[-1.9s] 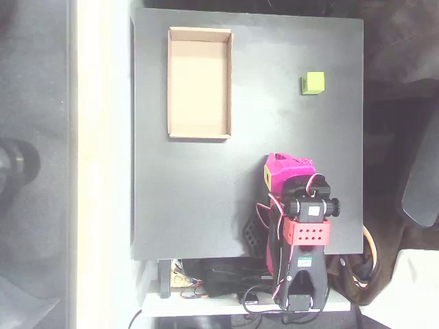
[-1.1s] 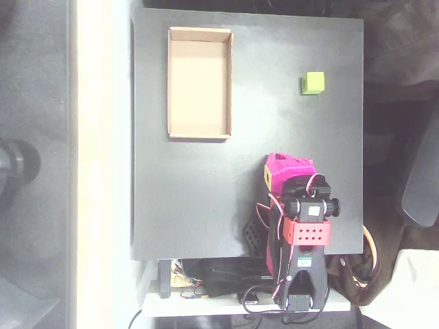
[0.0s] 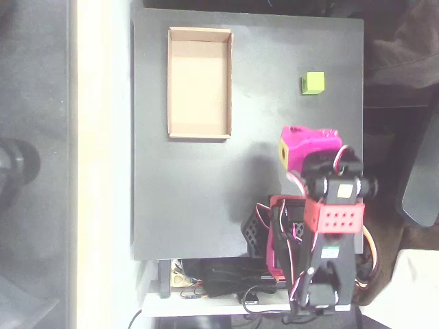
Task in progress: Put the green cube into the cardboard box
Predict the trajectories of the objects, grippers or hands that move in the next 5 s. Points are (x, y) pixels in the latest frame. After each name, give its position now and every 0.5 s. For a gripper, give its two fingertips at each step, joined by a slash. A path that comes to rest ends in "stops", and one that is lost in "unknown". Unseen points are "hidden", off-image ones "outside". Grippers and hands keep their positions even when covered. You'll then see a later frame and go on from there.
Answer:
green cube: (313, 83) (313, 83) (313, 83) (313, 83) (313, 83) (313, 83) (313, 83) (313, 83) (312, 83) (312, 80) (324, 66)
gripper: (289, 126)/(289, 126) (295, 86)/(295, 86) (307, 66)/(307, 66) (325, 62)/(330, 63) (318, 68)/(338, 73) (310, 78)/(336, 84) (303, 83)/(328, 88) (299, 85)/(324, 90) (296, 83)/(321, 88) (297, 83)/(309, 85) (298, 81)/(310, 83)

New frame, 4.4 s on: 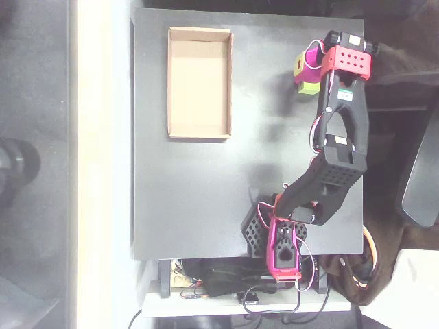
green cube: (310, 83) (321, 69) (333, 55) (329, 44) (269, 47) (209, 50) (189, 66) hidden hidden hidden hidden
gripper: (297, 83)/(311, 86) (297, 82)/(309, 85) (311, 60)/(325, 63) (338, 34)/(354, 37) (276, 26)/(294, 23) (196, 54)/(212, 45) (181, 73)/(193, 64) (186, 92)/(197, 84) (189, 97)/(199, 89) (189, 97)/(201, 89) (189, 97)/(207, 84)

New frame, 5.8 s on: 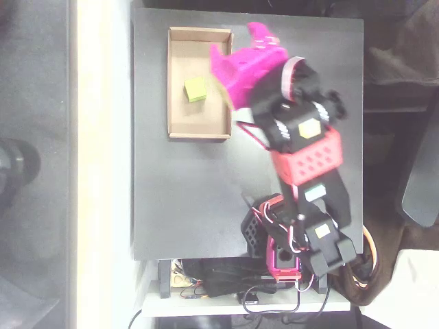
gripper: (217, 42)/(246, 29) (292, 31)/(325, 26) (312, 82)/(328, 82) (297, 118)/(297, 118) (280, 144)/(280, 144) (274, 155)/(274, 155) (272, 158)/(272, 158) (277, 158)/(277, 158) stops

